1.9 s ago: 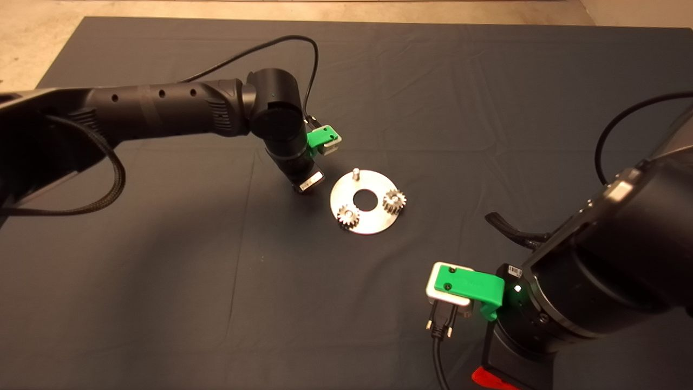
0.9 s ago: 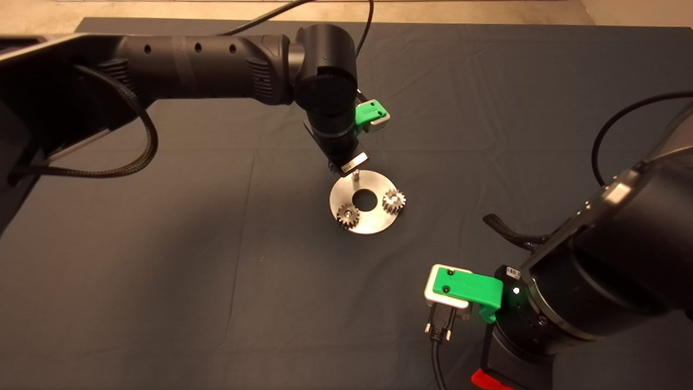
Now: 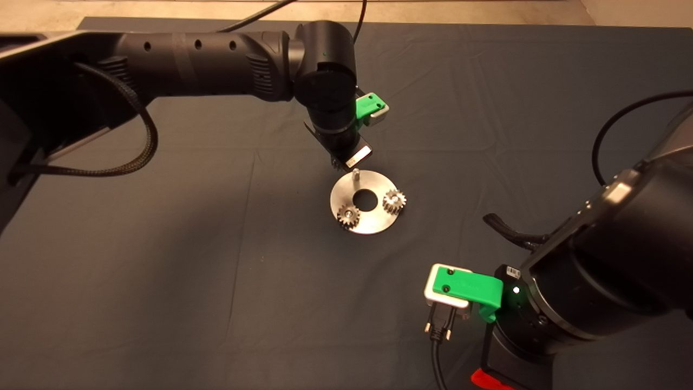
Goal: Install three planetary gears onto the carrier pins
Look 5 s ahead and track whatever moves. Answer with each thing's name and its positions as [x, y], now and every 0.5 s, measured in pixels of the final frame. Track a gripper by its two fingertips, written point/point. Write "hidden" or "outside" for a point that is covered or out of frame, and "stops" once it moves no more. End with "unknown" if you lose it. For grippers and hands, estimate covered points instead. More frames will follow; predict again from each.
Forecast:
small metal gear: [340, 161] [349, 165] [358, 170] stops
robot's left gripper: [340, 154]/[347, 162] [354, 157]/[362, 165] [359, 160]/[366, 168] [358, 164]/[365, 171] [357, 165]/[364, 173] [356, 165]/[363, 172] [356, 163]/[363, 171] [356, 163]/[363, 171] [356, 164]/[363, 171] stops

